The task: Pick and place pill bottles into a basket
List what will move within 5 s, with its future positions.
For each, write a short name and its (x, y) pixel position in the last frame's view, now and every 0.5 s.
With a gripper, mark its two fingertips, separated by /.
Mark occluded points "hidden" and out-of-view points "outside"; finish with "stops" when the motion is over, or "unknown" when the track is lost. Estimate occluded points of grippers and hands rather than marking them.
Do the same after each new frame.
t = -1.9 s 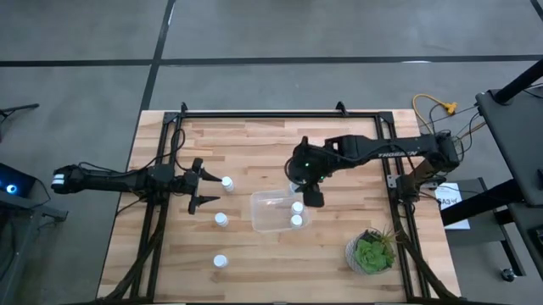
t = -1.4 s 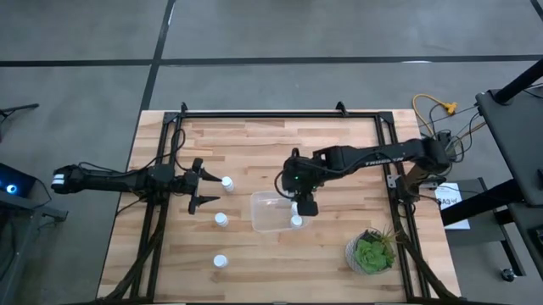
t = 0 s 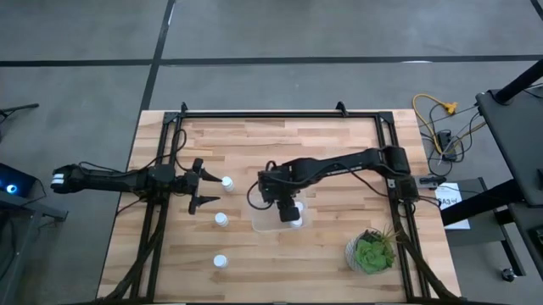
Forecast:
robot's right gripper: (279, 204)/(277, 197) (279, 204)/(277, 197) (283, 206)/(280, 196) (283, 205)/(281, 195) (275, 205)/(272, 194) (266, 201)/(262, 183) (270, 197)/(266, 180) (295, 191)/(292, 176) (322, 185)/(320, 170) (342, 181)/(338, 165) (376, 172)/(371, 154)

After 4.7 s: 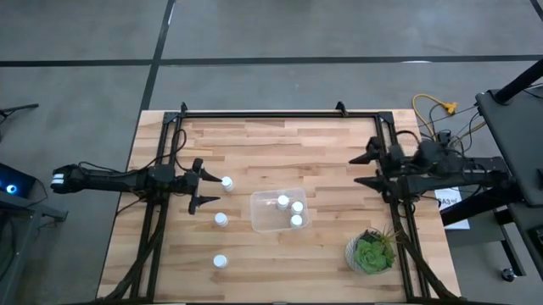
robot's left gripper: (222, 182)/(220, 197) (222, 182)/(220, 197) (222, 182)/(220, 197) (222, 182)/(220, 197) (222, 182)/(220, 197) (222, 182)/(220, 197) (222, 182)/(220, 197) (222, 182)/(220, 196) (222, 181)/(220, 196) (222, 178)/(221, 193) (217, 179)/(208, 194)
robot's right gripper: (353, 179)/(348, 163) (396, 167)/(391, 147) (391, 173)/(384, 155) (360, 188)/(354, 171) (345, 196)/(341, 180) stops

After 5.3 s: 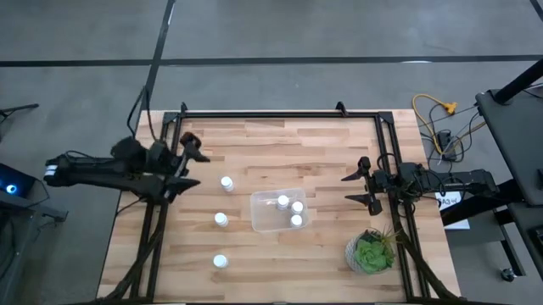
robot's left gripper: (217, 162)/(209, 181) (238, 152)/(236, 171) (241, 153)/(238, 172) (248, 163)/(249, 179) (237, 168)/(245, 179) (221, 169)/(235, 174) (222, 173)/(235, 179) (221, 171)/(234, 178) (222, 175)/(235, 182) (224, 179)/(236, 185) (224, 181)/(236, 187)

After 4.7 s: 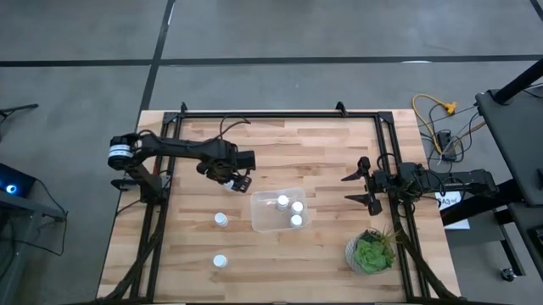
robot's left gripper: (224, 179)/(236, 186) (224, 181)/(237, 187) (227, 181)/(234, 185) (239, 177)/(245, 180) (250, 175)/(256, 180) (257, 191)/(263, 196) (260, 195)/(265, 201) (261, 198)/(266, 204) (261, 196)/(266, 202) (260, 194)/(267, 204) (259, 191)/(267, 201)

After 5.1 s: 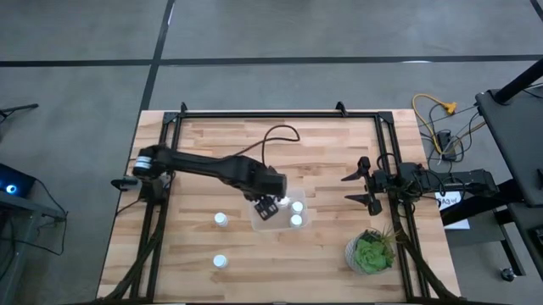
robot's left gripper: (258, 190)/(265, 201) (241, 195)/(245, 207) (235, 204)/(237, 222) (226, 205)/(224, 226) (224, 205)/(223, 225) (223, 207)/(222, 226) (224, 207)/(222, 226) (225, 210)/(224, 224) (228, 214)/(228, 222) (229, 213)/(228, 220) (238, 208)/(238, 216)

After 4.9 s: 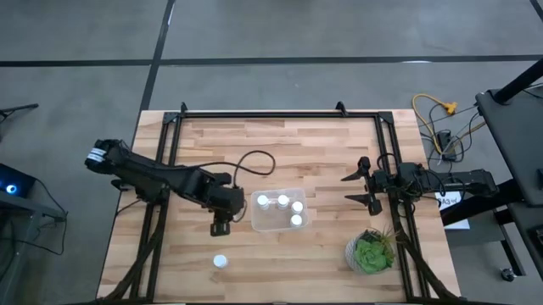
robot's left gripper: (234, 207)/(233, 215) (261, 210)/(260, 218) (269, 212)/(268, 220) (275, 210)/(275, 218) (271, 212)/(270, 220) (269, 212)/(268, 223) (269, 216)/(267, 227) (269, 213)/(267, 228) (271, 208)/(272, 226) (245, 228)/(243, 249) (229, 243)/(226, 264)

